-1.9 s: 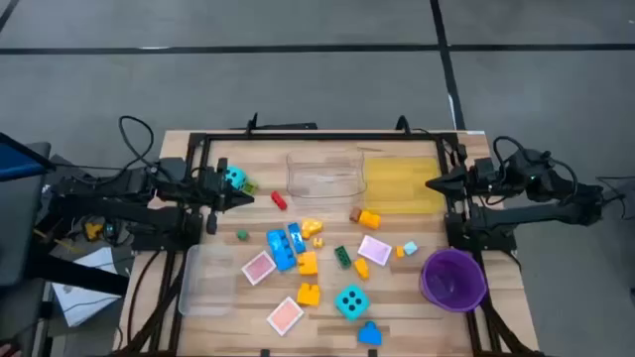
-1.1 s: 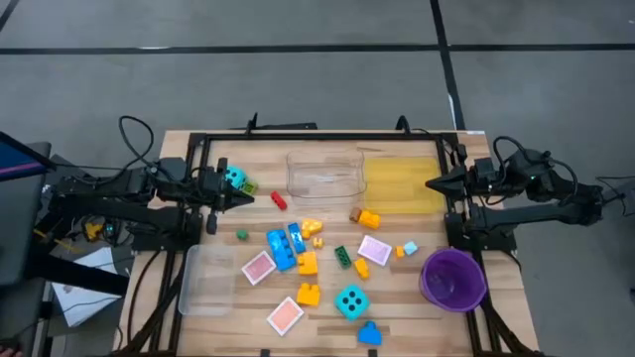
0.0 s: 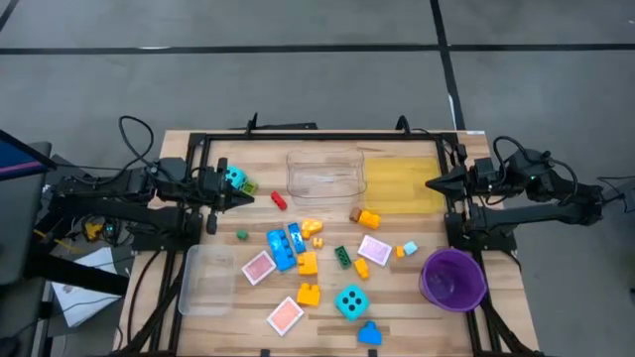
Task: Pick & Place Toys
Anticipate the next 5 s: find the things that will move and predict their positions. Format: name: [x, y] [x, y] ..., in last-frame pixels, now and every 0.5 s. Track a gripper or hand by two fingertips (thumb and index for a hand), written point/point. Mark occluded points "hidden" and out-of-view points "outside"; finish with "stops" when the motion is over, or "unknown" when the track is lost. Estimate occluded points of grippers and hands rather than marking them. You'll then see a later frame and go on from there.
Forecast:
robot's left gripper: [256, 200]/[256, 200] [257, 197]/[257, 197] [240, 165]/[240, 165] [212, 148]/[212, 148] [234, 151]/[234, 151] [232, 138]/[227, 150] [234, 124]/[226, 152] [225, 93]/[236, 118] [219, 73]/[246, 92] [224, 96]/[250, 108] [215, 121]/[239, 131]
robot's right gripper: [424, 184]/[424, 184] [424, 184]/[424, 184] [426, 180]/[426, 180] [459, 154]/[459, 154] [464, 151]/[464, 150] [467, 151]/[459, 143] [469, 150]/[455, 136] stops

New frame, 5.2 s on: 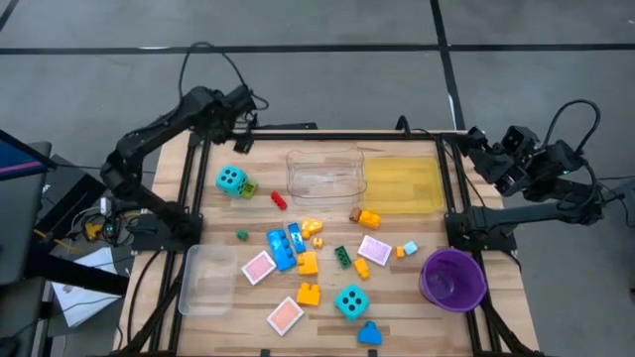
large teal die: [231, 180] [231, 180] [232, 181] [232, 181] [231, 181] [231, 181] [231, 181] [231, 180] [230, 178] [232, 177] [250, 178]
robot's left gripper: [214, 138]/[237, 148] [214, 164]/[236, 173] [218, 169]/[240, 178] [220, 169]/[241, 179] [218, 166]/[239, 176] [219, 169]/[240, 180] [221, 172]/[241, 183] [223, 173]/[243, 185] [224, 173]/[242, 183] [223, 168]/[240, 177] [242, 176]/[255, 187]

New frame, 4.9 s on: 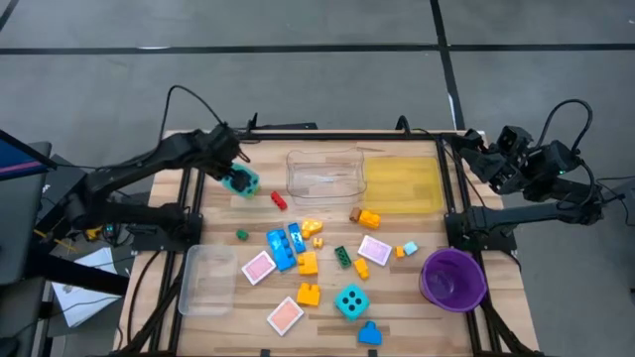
large teal die: [241, 180] [287, 170] [298, 173] [309, 177] [320, 180] [310, 178] stops
robot's left gripper: [233, 173]/[248, 183] [280, 159]/[288, 174] [321, 146]/[328, 167] [327, 161]/[330, 182] [319, 167]/[322, 187] [309, 163]/[312, 184] [307, 161]/[310, 184] [306, 152]/[311, 176] [291, 126]/[299, 152] [264, 112]/[273, 139] [259, 122]/[268, 148]

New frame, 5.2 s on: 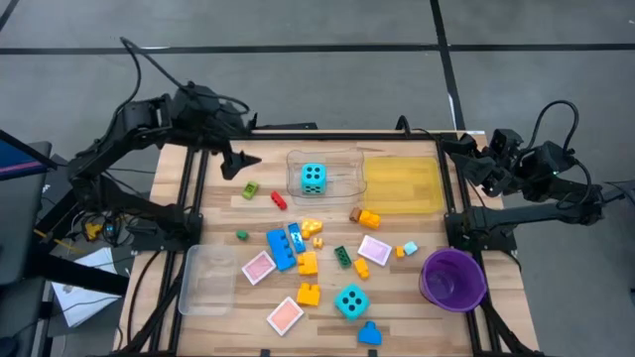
robot's left gripper: [254, 136]/[262, 161] [255, 172]/[259, 198] [261, 197]/[262, 223] [241, 210]/[243, 234] [240, 218]/[242, 240] [244, 218]/[243, 241] [246, 221]/[244, 242] [243, 226]/[241, 243] [242, 231]/[242, 238] [247, 232]/[247, 237] [281, 228]/[282, 232]

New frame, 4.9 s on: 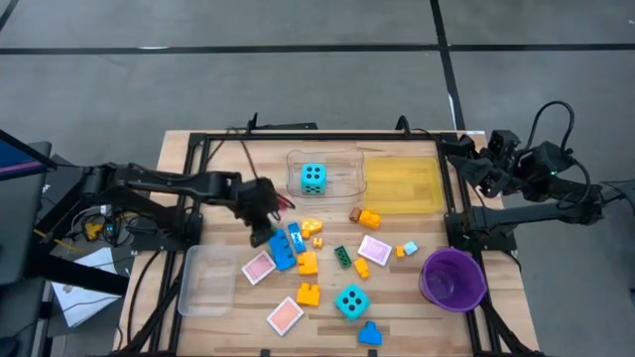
small green block: hidden [312, 219] [326, 210] [326, 201] stops
hand on the right: outside outside outside outside outside outside outside outside outside [546, 53]/[536, 56] [509, 66]/[499, 69]
robot's left gripper: [274, 230]/[275, 235] [314, 218]/[315, 220] [329, 206]/[329, 207] [329, 198]/[328, 198] [329, 195]/[327, 195] [326, 192]/[324, 192] stops
robot's right gripper: [446, 157]/[436, 146] [410, 171]/[407, 155] [378, 185]/[378, 162] [348, 195]/[346, 169] [328, 211]/[325, 187] [328, 211]/[325, 186] [323, 204]/[322, 180] [317, 206]/[316, 182] [317, 205]/[316, 184] [317, 204]/[316, 191] [318, 204]/[317, 192]

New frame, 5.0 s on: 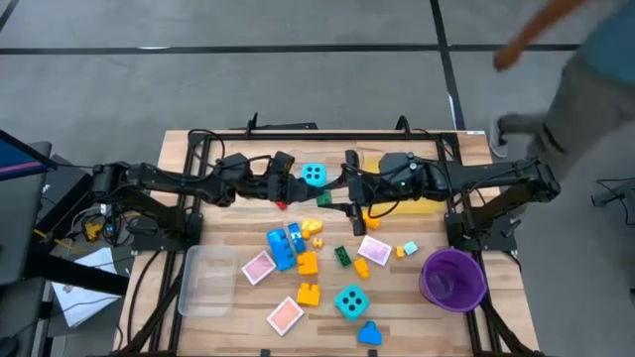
small green block: [323, 197] [349, 188] [390, 178] hidden hidden hidden hidden [414, 170] stops
robot's left gripper: [328, 191]/[324, 191] [324, 186]/[316, 191] [308, 170]/[298, 180] [301, 162]/[293, 172] [301, 162]/[293, 172] [303, 164]/[295, 174] stops
robot's right gripper: [318, 204]/[317, 192] [342, 193]/[342, 181] [385, 183]/[389, 174] [411, 172]/[420, 168] [407, 173]/[415, 172] [412, 167]/[420, 167] [411, 170]/[419, 170] [412, 169]/[422, 170] [412, 164]/[424, 164] [410, 160]/[420, 159] [410, 161]/[419, 160]

